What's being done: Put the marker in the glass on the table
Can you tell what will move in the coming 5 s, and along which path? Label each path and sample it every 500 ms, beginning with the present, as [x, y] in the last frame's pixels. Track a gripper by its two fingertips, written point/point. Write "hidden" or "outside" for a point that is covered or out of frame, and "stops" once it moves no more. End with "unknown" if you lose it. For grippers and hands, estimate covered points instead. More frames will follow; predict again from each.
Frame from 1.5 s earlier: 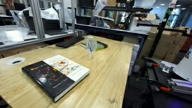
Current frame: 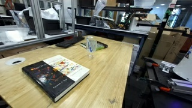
gripper: [127, 13]/[127, 11] [119, 15]/[123, 14] [109, 18]/[115, 19] [106, 20]/[113, 21] [102, 21]/[107, 22] [97, 28]/[99, 31] [92, 33]/[93, 36] [90, 36]/[91, 38] [89, 39]/[89, 40] [86, 39]/[87, 40] [86, 37]/[86, 38]

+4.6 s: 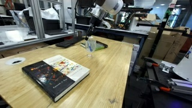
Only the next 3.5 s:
blue and white marker: [89, 45] [88, 42] [90, 34] [101, 29] [104, 37] [106, 48] [107, 58] [105, 60]
gripper: [86, 39]/[86, 40] [85, 36]/[85, 37] [88, 28]/[88, 28] [97, 20]/[97, 20] [104, 37]/[104, 37] [105, 48]/[105, 48] [102, 53]/[102, 54] [101, 51]/[99, 52]

